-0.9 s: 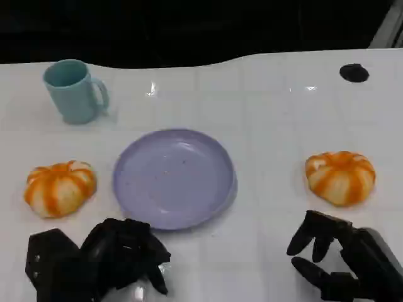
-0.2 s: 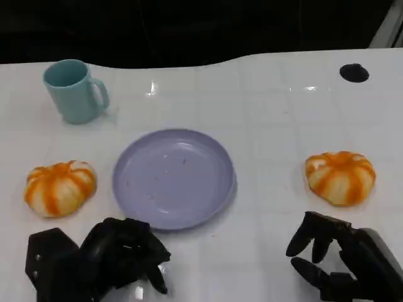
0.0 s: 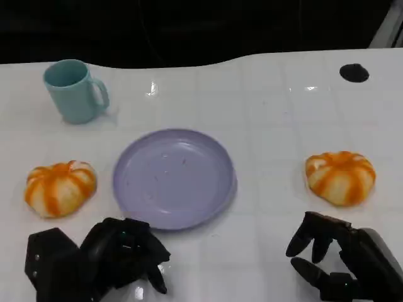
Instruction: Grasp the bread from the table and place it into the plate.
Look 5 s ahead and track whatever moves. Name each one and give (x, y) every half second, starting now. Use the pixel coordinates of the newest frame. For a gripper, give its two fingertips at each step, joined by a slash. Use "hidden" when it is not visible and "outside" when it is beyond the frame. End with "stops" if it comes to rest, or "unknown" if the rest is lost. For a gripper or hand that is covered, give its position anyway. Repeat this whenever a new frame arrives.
orange-striped bread bun: (341, 178) (341, 178) (341, 178) (341, 178) (341, 178) (341, 178) (340, 176) (340, 172) (340, 168) (290, 147) (232, 151)
right gripper: (292, 259)/(287, 255) (298, 247)/(286, 235) (319, 220)/(302, 187) (328, 213)/(312, 162) (334, 208)/(317, 147) (334, 208)/(318, 149) (335, 206)/(322, 154) (333, 200)/(323, 159) (330, 195)/(324, 164) (283, 173)/(278, 143) (227, 175)/(222, 145)

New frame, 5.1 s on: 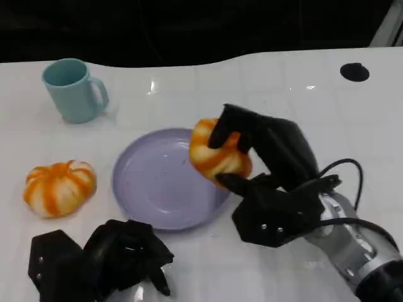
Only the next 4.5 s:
orange-striped bread bun: (220, 153) (194, 160) (161, 176) (156, 190) stops
right gripper: (216, 177)/(211, 147) (190, 182)/(182, 153) (171, 184)/(154, 135) (170, 183)/(156, 120) (207, 205)/(190, 140) (246, 227)/(231, 187) (283, 244)/(274, 241) (289, 259)/(281, 257) (287, 261)/(281, 258) (285, 262)/(281, 259)

